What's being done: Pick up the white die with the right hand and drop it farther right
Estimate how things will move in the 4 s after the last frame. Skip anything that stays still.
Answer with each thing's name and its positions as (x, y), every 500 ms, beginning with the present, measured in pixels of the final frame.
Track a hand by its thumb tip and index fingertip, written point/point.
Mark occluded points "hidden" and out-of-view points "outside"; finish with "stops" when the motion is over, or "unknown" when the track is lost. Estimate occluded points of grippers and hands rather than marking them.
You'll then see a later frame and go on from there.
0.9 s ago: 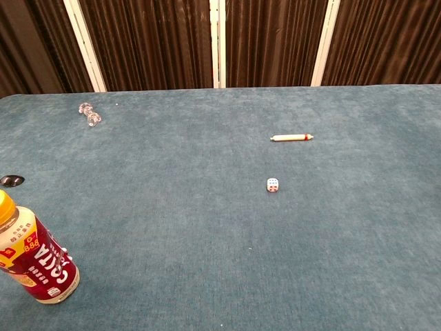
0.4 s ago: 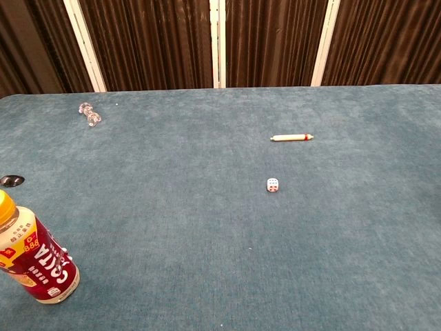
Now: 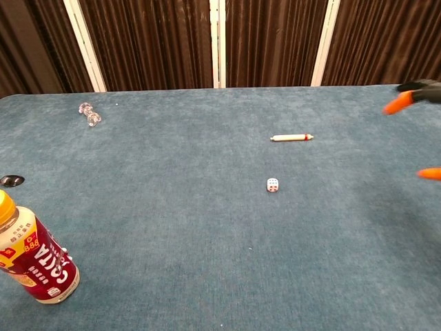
white die: (273, 185) (273, 185) (273, 185) (273, 185) (273, 185) (274, 165) (357, 125) (368, 157) (371, 181)
robot hand: (418, 173)/(385, 111) (331, 183)/(311, 143) (283, 188)/(273, 163) (276, 192)/(271, 175) (272, 190)/(273, 180) (274, 170)/(274, 158) (358, 130)/(357, 118) (408, 132)/(396, 100) (440, 136)/(420, 89)

